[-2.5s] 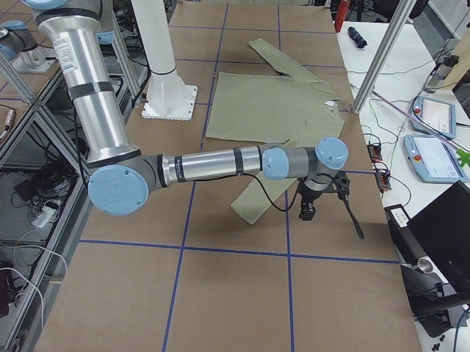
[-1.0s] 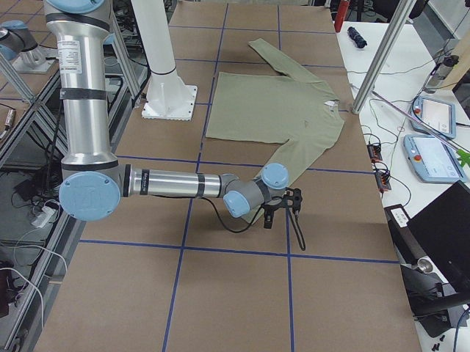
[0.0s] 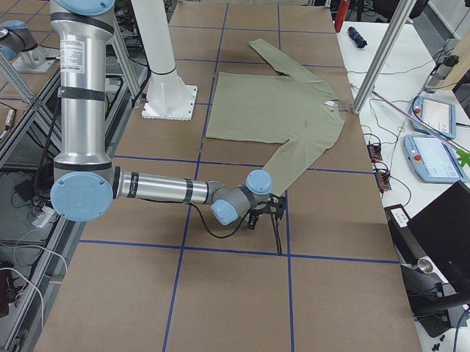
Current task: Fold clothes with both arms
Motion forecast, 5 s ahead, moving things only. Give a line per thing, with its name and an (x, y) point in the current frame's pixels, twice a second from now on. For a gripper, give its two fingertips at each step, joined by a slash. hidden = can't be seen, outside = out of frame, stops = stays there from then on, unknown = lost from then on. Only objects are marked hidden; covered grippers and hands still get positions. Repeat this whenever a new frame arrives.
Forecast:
robot's left gripper: outside/(274, 1) outside/(274, 0) outside outside outside outside outside outside (276, 16)/(273, 20) (269, 29)/(266, 33) (264, 35)/(261, 39)
robot's right gripper: (257, 209)/(253, 226) (255, 214)/(251, 227) (252, 219)/(252, 221) (258, 187)/(258, 187) (285, 118)/(285, 118) (294, 68)/(294, 68) (282, 59)/(282, 59) (281, 54)/(279, 61) (286, 49)/(281, 64) (293, 69)/(287, 86) (294, 75)/(288, 92)

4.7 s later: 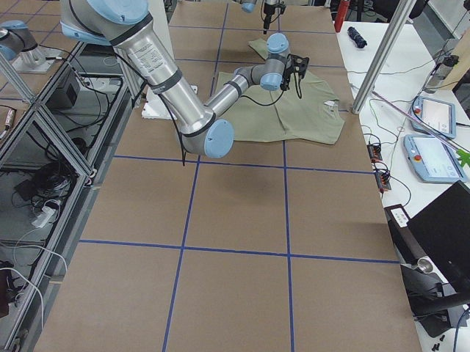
robot's left gripper: (267, 31)/(264, 36) (263, 36)/(260, 40) (261, 38)/(259, 42) (260, 40)/(259, 42) (256, 39)/(256, 39) (259, 34)/(259, 34) (281, 42)/(281, 42) (296, 89)/(296, 89) (288, 111)/(289, 112) (285, 99)/(288, 98) (276, 77)/(278, 76)
robot's right gripper: (294, 73)/(288, 89) (293, 77)/(287, 94) (292, 81)/(286, 97) (291, 79)/(286, 96) (291, 80)/(285, 97) (294, 103)/(289, 122) (301, 138)/(297, 159) (300, 155)/(296, 176) (300, 157)/(296, 178) (297, 147)/(291, 166) (273, 126)/(263, 142)

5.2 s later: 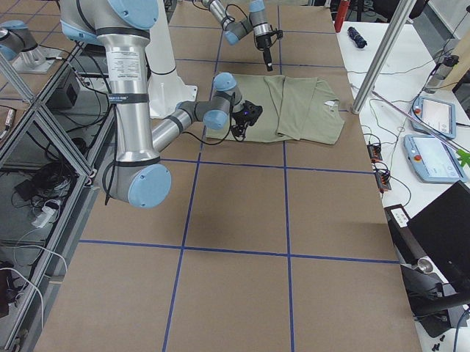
robot's left gripper: (270, 72)/(271, 72) (261, 64)/(261, 64) (260, 63)/(260, 63) (260, 63)/(260, 62) (260, 63)/(260, 62) (260, 63)/(260, 62) (259, 63)/(260, 62) (250, 64)/(253, 64) (232, 64)/(236, 67) (224, 69)/(228, 74) (223, 72)/(225, 77)
robot's right gripper: (254, 122)/(244, 137) (222, 121)/(212, 134) (215, 126)/(205, 138) (214, 129)/(204, 140) (212, 130)/(204, 140) (211, 133)/(206, 139) (209, 135)/(209, 135) (209, 132)/(208, 132) (210, 127)/(209, 127) stops

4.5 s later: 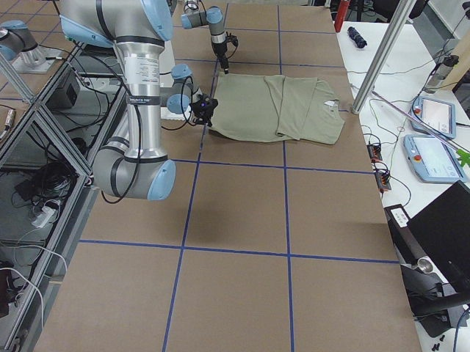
olive green long-sleeved shirt: (275, 108) (275, 108) (275, 108) (275, 107) (274, 107) (267, 105) (265, 104) (272, 105) (284, 106) (288, 106) (292, 107)
robot's left gripper: (224, 70)/(227, 75) (223, 73)/(225, 77) (222, 73)/(224, 77) (222, 75)/(222, 76) (219, 74)/(219, 74) (206, 70)/(206, 70) (208, 63)/(208, 63) (231, 56)/(232, 56) (265, 58)/(265, 58) (287, 62)/(287, 62) (302, 67)/(302, 67)
robot's right gripper: (211, 126)/(210, 126) (211, 126)/(211, 126) (211, 125)/(211, 125) (211, 124)/(211, 124) (211, 123)/(211, 123) (203, 118)/(202, 119) (202, 110)/(202, 110) (222, 107)/(221, 107) (265, 106)/(264, 106) (298, 114)/(298, 114) (319, 125)/(319, 125)

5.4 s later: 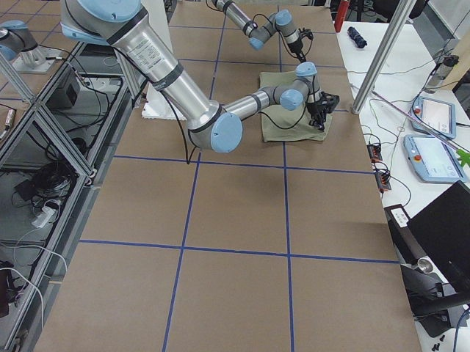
olive green long-sleeved shirt: (295, 107) (295, 107) (295, 107) (295, 107) (295, 107) (295, 107) (292, 109) (285, 112) (276, 115) (262, 119) (249, 122)
robot's left gripper: (306, 68)/(306, 68) (307, 69)/(308, 70) (307, 67)/(308, 70) (298, 60)/(299, 62) (293, 61)/(294, 62) (293, 61)/(294, 62) (293, 60)/(294, 62) (293, 59)/(294, 61) (287, 56)/(290, 56) (275, 59)/(279, 57) (260, 71)/(265, 71)
robot's right gripper: (322, 130)/(322, 130) (323, 130)/(323, 130) (325, 118)/(321, 126) (301, 121)/(296, 131) (280, 129)/(273, 138) (274, 132)/(267, 141) (272, 136)/(266, 143) (264, 139)/(264, 139) (223, 129)/(223, 130) (185, 119)/(184, 120) (203, 113)/(194, 124)

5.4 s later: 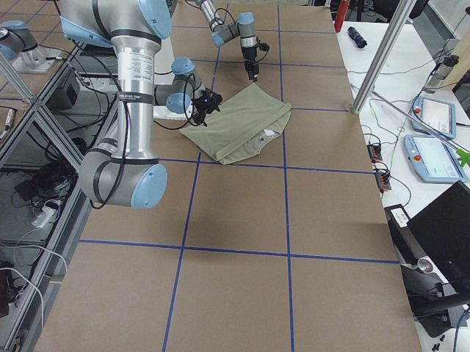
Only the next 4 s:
olive green long-sleeved shirt: (239, 125) (239, 125) (239, 125) (242, 123) (246, 120) (258, 115) (271, 109) (275, 107) (275, 107)
robot's left gripper: (252, 81)/(256, 83) (249, 85)/(252, 86) (249, 86)/(252, 87) (250, 87)/(252, 89) (261, 83)/(262, 83) (298, 80)/(298, 80) (319, 85)/(319, 85) (314, 77)/(317, 79) (303, 72)/(305, 73)
robot's right gripper: (218, 112)/(207, 126) (222, 114)/(211, 128) (223, 114)/(211, 127) (223, 114)/(211, 127) (223, 113)/(211, 127) (225, 106)/(213, 120) (228, 104)/(217, 118) (232, 104)/(222, 118) (230, 102)/(224, 115)

